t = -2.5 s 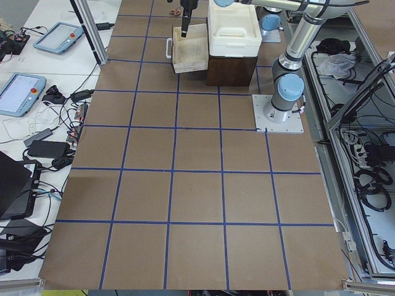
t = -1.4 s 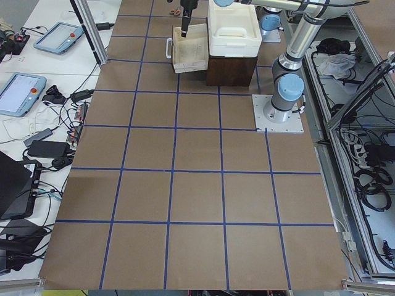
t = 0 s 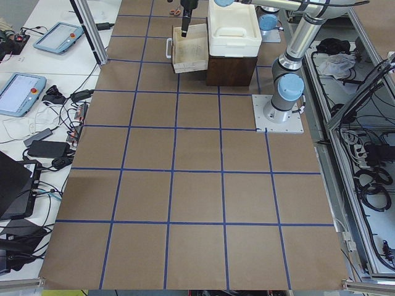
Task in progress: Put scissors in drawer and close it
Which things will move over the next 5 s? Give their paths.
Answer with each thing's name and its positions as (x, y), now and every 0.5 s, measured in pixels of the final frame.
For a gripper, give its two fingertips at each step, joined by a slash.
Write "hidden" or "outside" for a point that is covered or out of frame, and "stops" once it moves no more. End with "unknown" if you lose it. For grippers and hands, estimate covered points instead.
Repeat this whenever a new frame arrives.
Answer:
robot's right gripper: outside outside outside outside outside (183, 3)/(171, 2) (184, 4)/(173, 5) (185, 5)/(174, 6) (184, 6)/(173, 7) stops

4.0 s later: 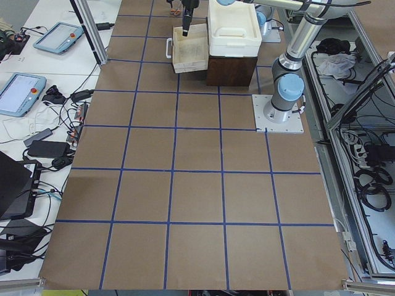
orange-handled scissors: (176, 11) (175, 11) (175, 10) (175, 10) hidden hidden hidden hidden (178, 26) (183, 38) (185, 46)
robot's right gripper: (184, 6)/(173, 7) (184, 7)/(173, 8) (182, 8)/(174, 8) (178, 5)/(174, 5) outside outside outside (178, 10)/(173, 9) (186, 22)/(181, 22) (192, 33)/(187, 33) (192, 44)/(186, 44)

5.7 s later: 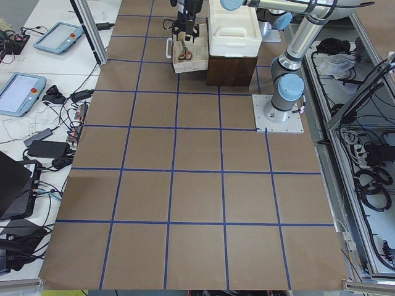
robot's left gripper: (187, 42)/(188, 29) (180, 49)/(181, 36) (184, 60)/(186, 47) (170, 56)/(172, 44) (160, 46)/(161, 34) (154, 50)/(155, 40) (157, 58)/(158, 48) (161, 61)/(162, 51) (164, 60)/(164, 51) (167, 57)/(167, 48) (171, 53)/(171, 44)
robot's right gripper: (194, 42)/(179, 40) (186, 27)/(175, 20) (187, 5)/outside outside stops

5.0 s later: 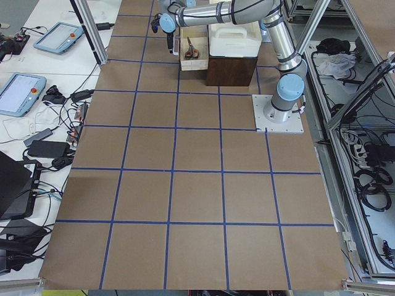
orange-handled scissors: (191, 50) (196, 49) (201, 49) hidden hidden hidden hidden hidden hidden hidden hidden
wooden drawer with white handle: (196, 47) (201, 47) (206, 46) (215, 46) (219, 46) (222, 46) stops
robot's left gripper: (172, 53)/(172, 44) (176, 53)/(176, 44) (182, 52)/(182, 44) (191, 52)/(191, 44) (199, 52)/(198, 44) (199, 50)/(199, 42) (187, 44)/(186, 35) (182, 41)/(183, 31) (188, 40)/(189, 29) (187, 35)/(188, 23) (186, 41)/(186, 29)

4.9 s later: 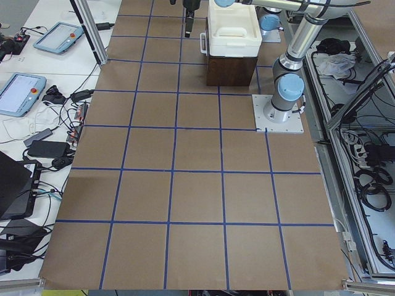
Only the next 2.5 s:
robot's left gripper: (187, 39)/(187, 27) (183, 47)/(182, 34) (182, 41)/(182, 30) (181, 40)/(181, 28) (183, 40)/(183, 28) (186, 41)/(186, 29)

